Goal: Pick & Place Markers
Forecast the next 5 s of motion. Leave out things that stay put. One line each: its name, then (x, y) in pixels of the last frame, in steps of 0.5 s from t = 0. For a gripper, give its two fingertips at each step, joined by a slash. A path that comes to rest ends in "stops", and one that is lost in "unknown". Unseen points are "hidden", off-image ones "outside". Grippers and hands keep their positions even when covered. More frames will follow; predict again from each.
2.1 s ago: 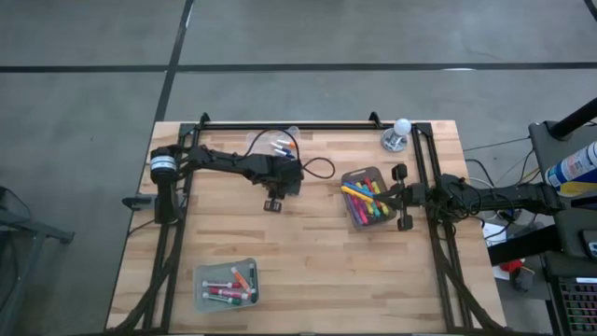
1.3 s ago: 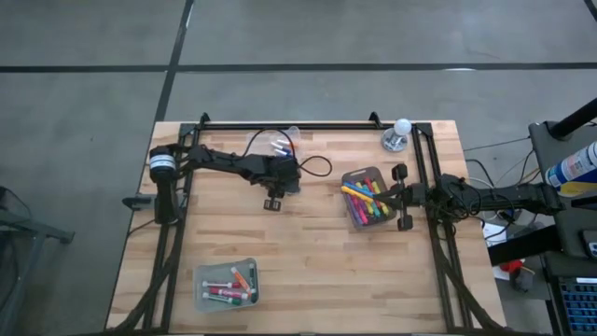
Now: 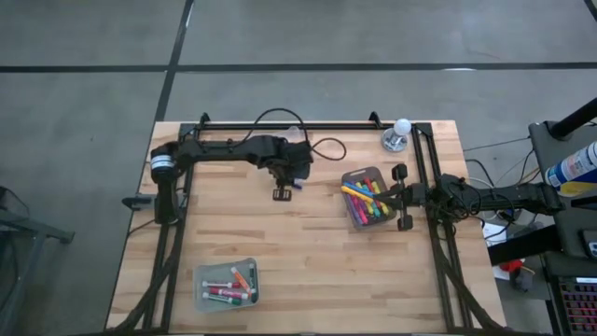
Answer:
robot's left gripper: (291, 178)/(291, 179) (285, 158)/(285, 160) (277, 138)/(278, 140) (274, 147)/(275, 149) (272, 147)/(273, 149) (271, 145)/(273, 150) (273, 139)/(275, 145) (283, 158)/(283, 165) (293, 177)/(292, 184) stops

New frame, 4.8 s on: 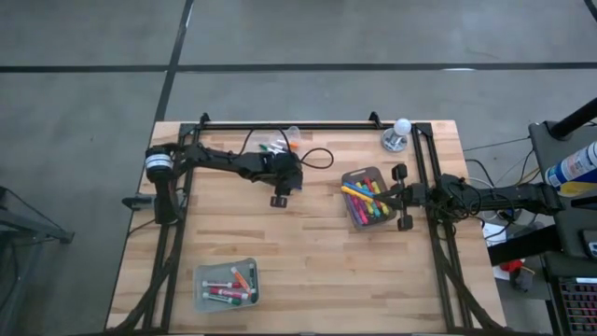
white marker with blue cap: (291, 184) (291, 185) hidden hidden (294, 204) (291, 210) (293, 210) (297, 209) (299, 202) (295, 176) (285, 149)
robot's left gripper: (295, 180)/(294, 187) (293, 181)/(292, 187) (293, 186)/(293, 187) (295, 180)/(295, 181) (296, 170)/(296, 170) (292, 180)/(292, 184) (289, 200)/(288, 205) (291, 202)/(289, 207) (290, 202)/(290, 203) (286, 176)/(286, 177) (272, 144)/(272, 144)

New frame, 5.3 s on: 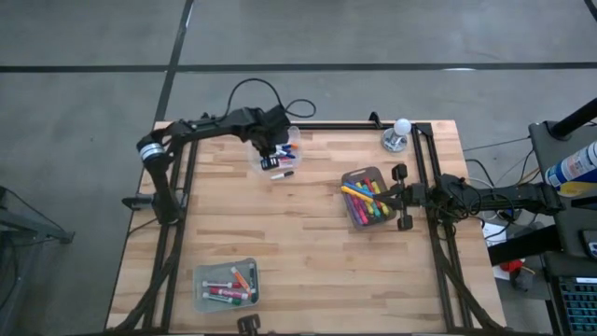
white marker with green cap: hidden hidden hidden hidden hidden hidden (270, 149) (272, 148) (275, 147) (279, 145) (282, 143)
robot's left gripper: (271, 148)/(271, 149) (269, 153)/(269, 154) (269, 151)/(270, 154) (266, 140)/(268, 146) (274, 148)/(275, 154) (279, 181)/(279, 187) (278, 175)/(279, 181) (278, 173)/(279, 179) (276, 169)/(277, 175) (275, 175)/(276, 181) (275, 175)/(275, 180)

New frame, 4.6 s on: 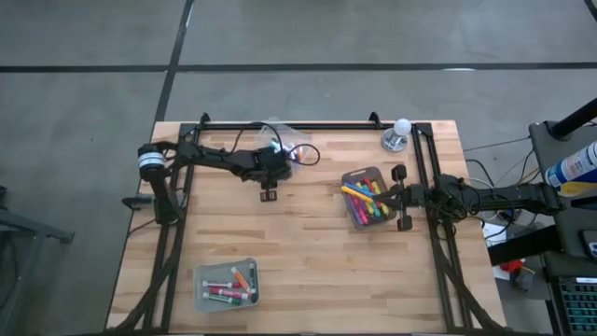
white marker with black cap: hidden hidden (279, 180) (283, 184) (294, 198) (295, 198) hidden hidden hidden hidden hidden
robot's left gripper: (275, 173)/(275, 179) (275, 176)/(275, 181) (274, 179)/(274, 180) (272, 176)/(272, 176) (285, 179)/(285, 180) (289, 182)/(294, 190) (292, 186)/(298, 194) (291, 190)/(297, 197) (282, 193)/(285, 200) (283, 196)/(283, 197) (286, 185)/(286, 187)

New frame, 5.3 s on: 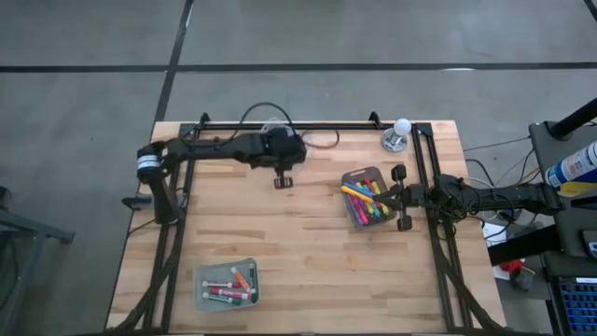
robot's left gripper: (288, 159)/(288, 161) (279, 136)/(280, 137) (278, 144)/(278, 145) (277, 143)/(279, 147) (278, 138)/(281, 144) (285, 149)/(285, 149) (258, 188)/(258, 188) (241, 200)/(241, 200) (237, 202)/(237, 202) stops

